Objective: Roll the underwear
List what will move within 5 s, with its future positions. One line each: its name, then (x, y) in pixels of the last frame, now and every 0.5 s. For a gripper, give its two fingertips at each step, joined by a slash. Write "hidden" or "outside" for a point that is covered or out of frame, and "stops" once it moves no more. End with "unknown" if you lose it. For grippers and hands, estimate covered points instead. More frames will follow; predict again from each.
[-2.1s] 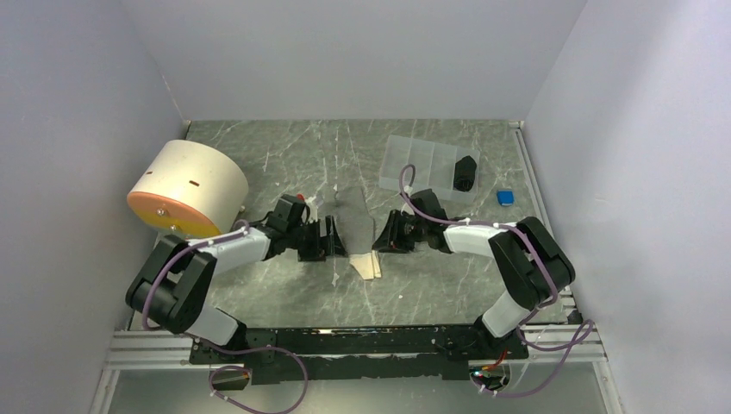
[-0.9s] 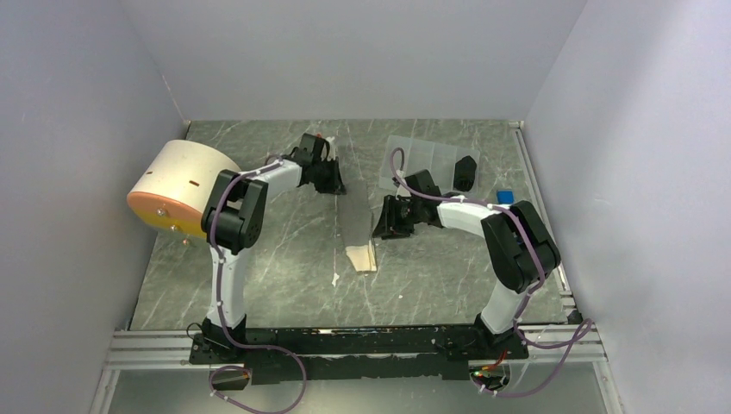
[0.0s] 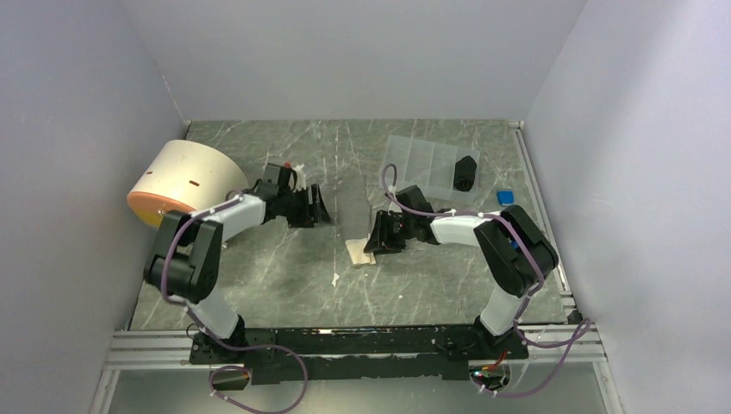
robot's left gripper: (315, 225)/(332, 222) (338, 258)/(352, 253) (348, 261)/(355, 256) (355, 257)/(355, 257) (346, 259)/(346, 259) (343, 261)/(355, 257) (327, 256)/(341, 250) (314, 253)/(327, 247) (311, 255)/(323, 249) stops
robot's right gripper: (365, 250)/(373, 252) (372, 252)/(373, 252) (372, 253)/(373, 253) (369, 252)/(373, 253) (369, 213)/(378, 210) (376, 237)/(377, 226) (373, 261)/(370, 250) (369, 262)/(364, 251) (364, 263)/(360, 256) (359, 263)/(359, 263) (353, 269)/(353, 269)

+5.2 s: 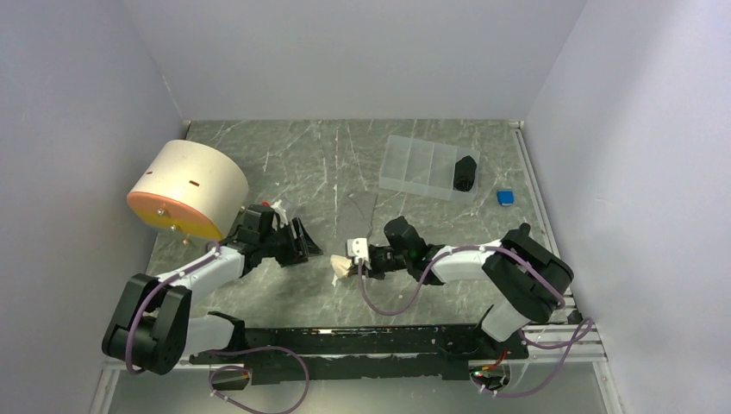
robot's left gripper: (308, 258)/(321, 252) (307, 262)/(321, 256) (308, 271)/(322, 264) (316, 276)/(328, 267) (325, 276)/(339, 267) (309, 275)/(327, 266) (311, 280)/(329, 276) (314, 281)/(329, 279) (318, 283)/(330, 281) (324, 287)/(330, 286) (329, 286)/(329, 286)
robot's right gripper: (348, 272)/(348, 272) (347, 281)/(347, 281) (347, 267)/(347, 267) (354, 262)/(354, 261) (351, 269)/(353, 266) (351, 280)/(363, 251) (343, 278)/(366, 276) (344, 287)/(356, 293) (349, 290)/(349, 291) (347, 290)/(347, 290) (331, 277)/(356, 281)

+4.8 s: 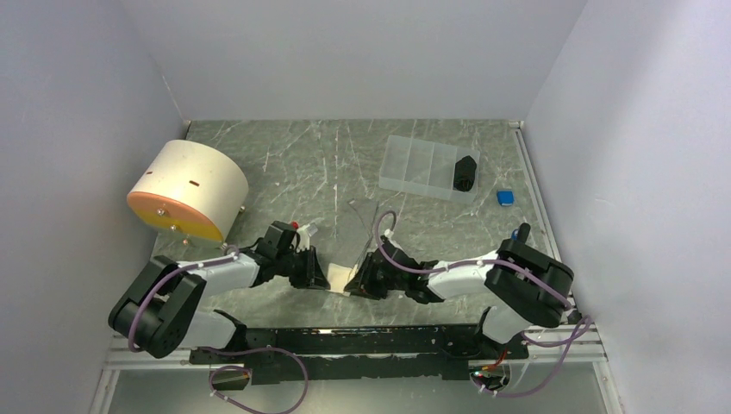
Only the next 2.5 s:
robot's right gripper: (345, 288)/(351, 291) (346, 273)/(359, 255) (356, 288)/(351, 273) (352, 295)/(345, 284) (347, 295)/(341, 287) (340, 292)/(340, 291)

